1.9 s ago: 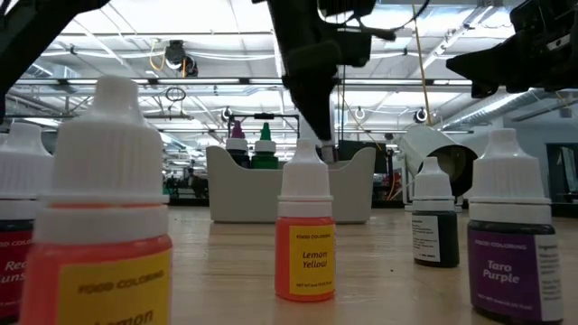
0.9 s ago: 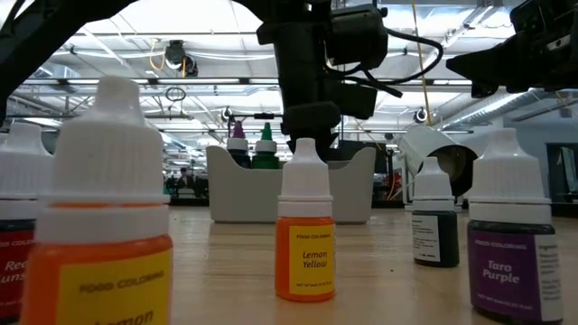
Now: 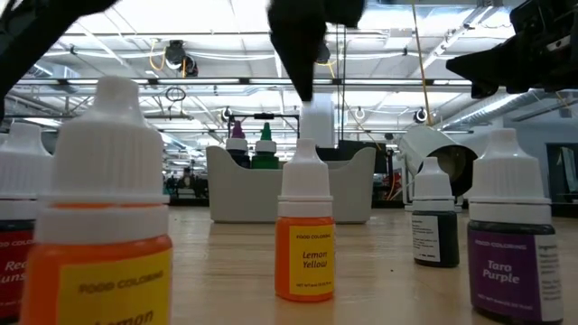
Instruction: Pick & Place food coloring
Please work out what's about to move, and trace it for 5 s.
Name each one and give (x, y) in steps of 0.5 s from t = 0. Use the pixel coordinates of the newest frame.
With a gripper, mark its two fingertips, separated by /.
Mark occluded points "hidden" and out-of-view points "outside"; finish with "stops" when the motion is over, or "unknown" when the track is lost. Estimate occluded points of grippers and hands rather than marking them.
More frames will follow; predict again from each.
robot's left gripper: (299, 98)/(295, 97) outside (148, 12)/(148, 11) (145, 57)/(145, 57) (140, 96)/(139, 95) (140, 119)/(139, 118) (145, 106)/(143, 105) (146, 101)/(144, 99) (145, 106)/(143, 103) stops
robot's right gripper: (449, 74)/(449, 74) (449, 78)/(449, 78) (449, 78)/(449, 78) (449, 76)/(449, 76) (449, 77)/(449, 77) (434, 38)/(434, 38) (362, 31)/(362, 31) (398, 59)/(391, 65) (432, 52)/(377, 81) (461, 163)/(403, 170) (458, 190)/(413, 192)

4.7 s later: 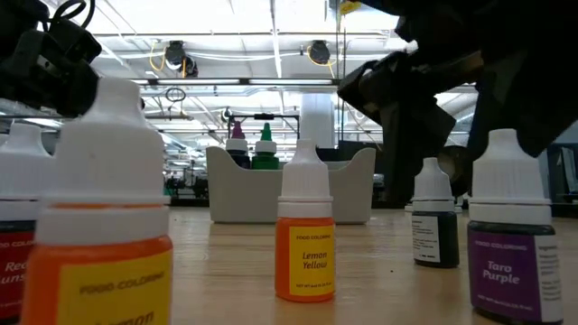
black food coloring bottle with white cap: (434, 215) (439, 215) (424, 153) (406, 64) (427, 75) (448, 86) (378, 59) hidden hidden hidden hidden
robot's right gripper: (466, 185)/(408, 187) (447, 190)/(418, 191) (423, 131)/(409, 135) (411, 8)/(400, 16) outside/(434, 6) (454, 64)/(448, 68) (381, 6)/(378, 10) (310, 96)/(310, 97) (303, 164)/(304, 164) (303, 184)/(304, 184) (298, 176)/(300, 176)

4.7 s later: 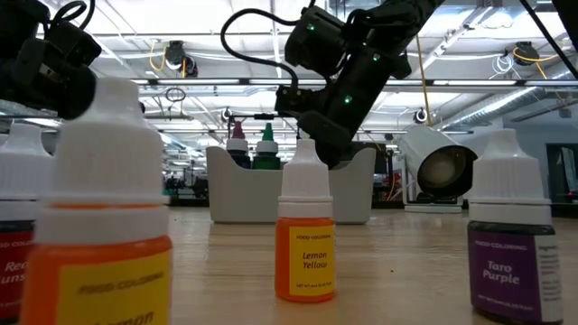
robot's right gripper: (301, 185)/(302, 184) (297, 158)/(300, 158) (346, 82)/(344, 85) (422, 43)/(422, 44) (447, 42)/(447, 42) (449, 57)/(449, 57) (451, 19)/(451, 19) (433, 54)/(433, 54) (428, 92)/(428, 92) (507, 29)/(507, 29) (496, 47)/(496, 47)

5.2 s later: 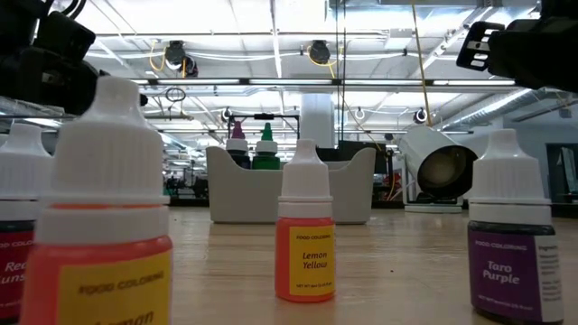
robot's left gripper: (149, 101)/(146, 100) (150, 97)/(147, 96) (145, 118)/(143, 116) (143, 126)/(142, 124) (143, 126)/(141, 124) (144, 125)/(142, 123) (148, 125)/(146, 124) (148, 125)/(147, 124) (148, 125)/(147, 123) (150, 107)/(148, 105) (120, 23)/(112, 18)
robot's right gripper: (494, 45)/(494, 45) (487, 16)/(487, 16) (440, 23)/(440, 23) (438, 36)/(438, 36) (435, 47)/(435, 47) (434, 55)/(434, 55) (434, 55)/(434, 55) (434, 55)/(434, 55) (434, 55)/(434, 55) (433, 64)/(433, 64) (432, 66)/(432, 66)

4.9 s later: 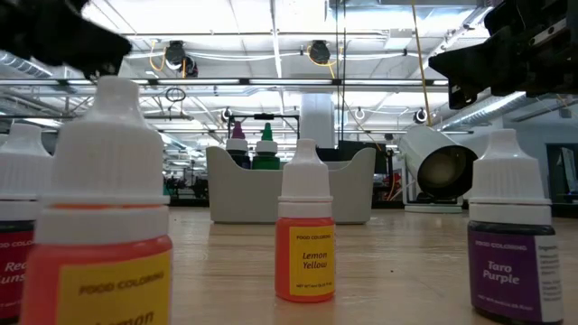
robot's left gripper: (130, 46)/(124, 41) (108, 21)/(96, 15) outside outside outside outside outside outside outside outside outside

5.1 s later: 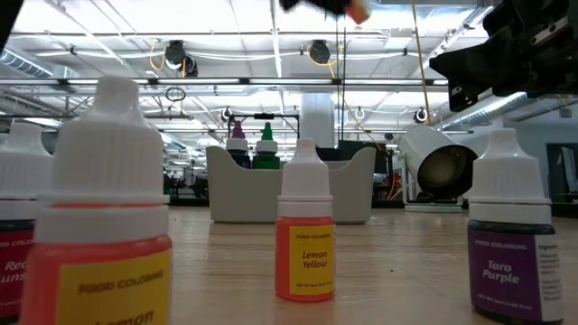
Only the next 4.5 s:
orange food coloring bottle with yellow label: (352, 7) (338, 141) (332, 132) hidden hidden hidden hidden hidden hidden hidden
robot's left gripper: (342, 22)/(343, 17) (327, 146)/(328, 145) (319, 139)/(320, 139) (302, 144)/(303, 144) (303, 144)/(303, 144) (304, 143)/(304, 143) outside (156, 53)/(156, 53) (133, 54)/(133, 54) (135, 80)/(135, 80)
robot's right gripper: (433, 68)/(433, 68) (433, 77)/(433, 77) (428, 82)/(428, 82) (428, 82)/(428, 82) (428, 82)/(428, 82) (428, 82)/(428, 82) (429, 89)/(429, 89) (425, 94)/(425, 94) stops

